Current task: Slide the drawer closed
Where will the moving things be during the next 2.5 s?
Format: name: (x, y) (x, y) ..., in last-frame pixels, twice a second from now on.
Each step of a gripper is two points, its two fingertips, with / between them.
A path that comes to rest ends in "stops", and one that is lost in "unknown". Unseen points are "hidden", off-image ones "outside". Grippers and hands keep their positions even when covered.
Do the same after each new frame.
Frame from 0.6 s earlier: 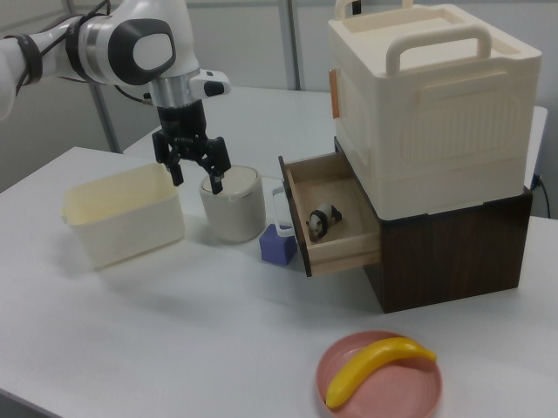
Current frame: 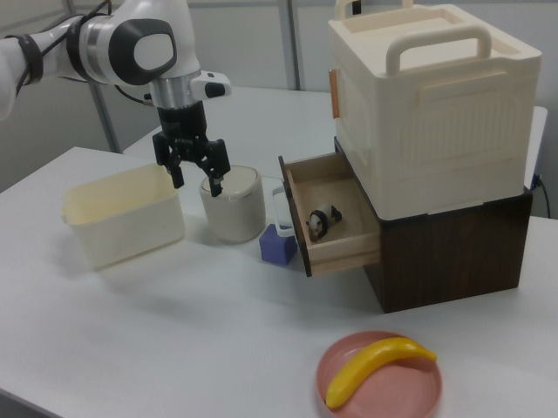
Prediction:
wooden drawer with white handle: (330, 213) (330, 213) (330, 213) (336, 212) (366, 205) (386, 200)
small toy panda: (323, 221) (323, 221) (323, 221) (329, 220) (353, 214) hidden
black robot gripper: (178, 186)/(216, 195) (194, 194)/(222, 203) (211, 201)/(227, 212) (236, 207)/(245, 218) (292, 205)/(305, 215) (317, 199)/(329, 209)

